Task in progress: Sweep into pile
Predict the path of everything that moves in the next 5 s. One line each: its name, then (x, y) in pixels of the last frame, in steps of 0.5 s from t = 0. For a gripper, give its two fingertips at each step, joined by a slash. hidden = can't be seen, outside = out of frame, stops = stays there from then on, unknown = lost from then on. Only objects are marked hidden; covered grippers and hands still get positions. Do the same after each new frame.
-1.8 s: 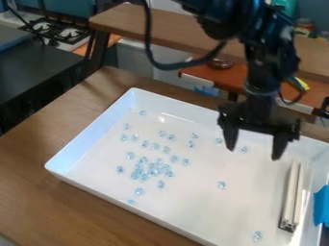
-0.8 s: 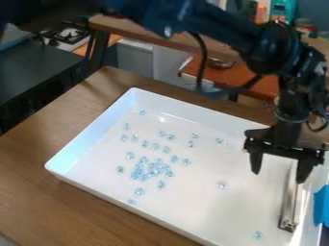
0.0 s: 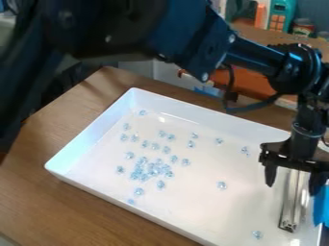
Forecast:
silver aluminium bar: (293, 196) (290, 197) (273, 193) (235, 180) (193, 168) (144, 157) (122, 147) (144, 146) (198, 149) (243, 154) (242, 157)
blue crystal beads: (156, 161) (156, 161) (156, 161) (156, 161) (153, 160) (133, 157) (114, 151) (112, 148) stops
black robot gripper: (270, 186)/(313, 196) (277, 191)/(305, 197) (266, 187)/(284, 191) (228, 173)/(245, 177) (189, 160)/(205, 165) (142, 149)/(157, 154) (121, 139)/(135, 146) (141, 136)/(156, 143) (195, 141)/(211, 146) (239, 145)/(255, 151) (237, 149)/(253, 155)

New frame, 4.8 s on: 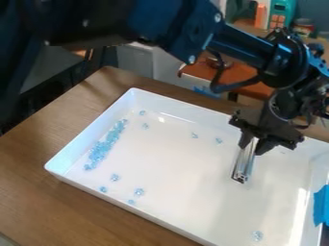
silver aluminium bar: (246, 158) (235, 157) (221, 154) (185, 145) (162, 141) (154, 136) (208, 166) (268, 201) (290, 225) (270, 224) (212, 192)
blue crystal beads: (112, 148) (112, 148) (112, 148) (112, 148) (112, 147) (112, 147) (112, 147) (112, 147) (112, 147) (112, 145) (115, 143)
black robot gripper: (242, 149)/(258, 155) (230, 149)/(246, 155) (215, 146)/(230, 152) (179, 138)/(194, 143) (157, 134)/(171, 139) (150, 129)/(164, 135) (203, 159)/(219, 165) (261, 193)/(280, 200) (283, 213)/(303, 220) (264, 210)/(283, 218) (209, 182)/(225, 188)

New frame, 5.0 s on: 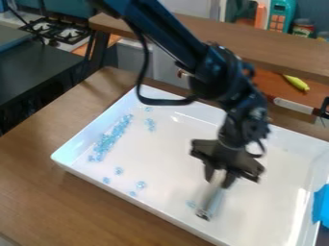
silver aluminium bar: (212, 192) (171, 178) (129, 164) (109, 155) (177, 161) (234, 166) (251, 164) (245, 158) (226, 155) (204, 149) (169, 140)
blue crystal beads: (115, 143) (112, 143) (109, 144) (106, 144) stops
black robot gripper: (209, 182)/(225, 188) (169, 168)/(184, 176) (130, 155)/(144, 163) (112, 146)/(125, 154) (176, 153)/(191, 160) (230, 159)/(247, 165) (245, 158)/(262, 164) (239, 153)/(255, 157) (221, 148)/(236, 152) (198, 142)/(214, 145) (163, 134)/(178, 137)

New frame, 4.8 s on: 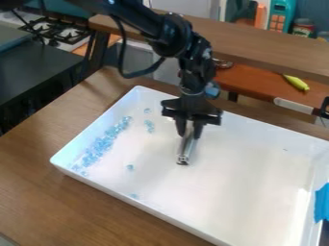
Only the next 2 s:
silver aluminium bar: (188, 142) (140, 138) (125, 142) (143, 154) (154, 162)
black robot gripper: (181, 136)/(197, 139) (136, 130)/(150, 134) (123, 131)/(137, 138) (142, 143)/(156, 150) (153, 150)/(168, 157)

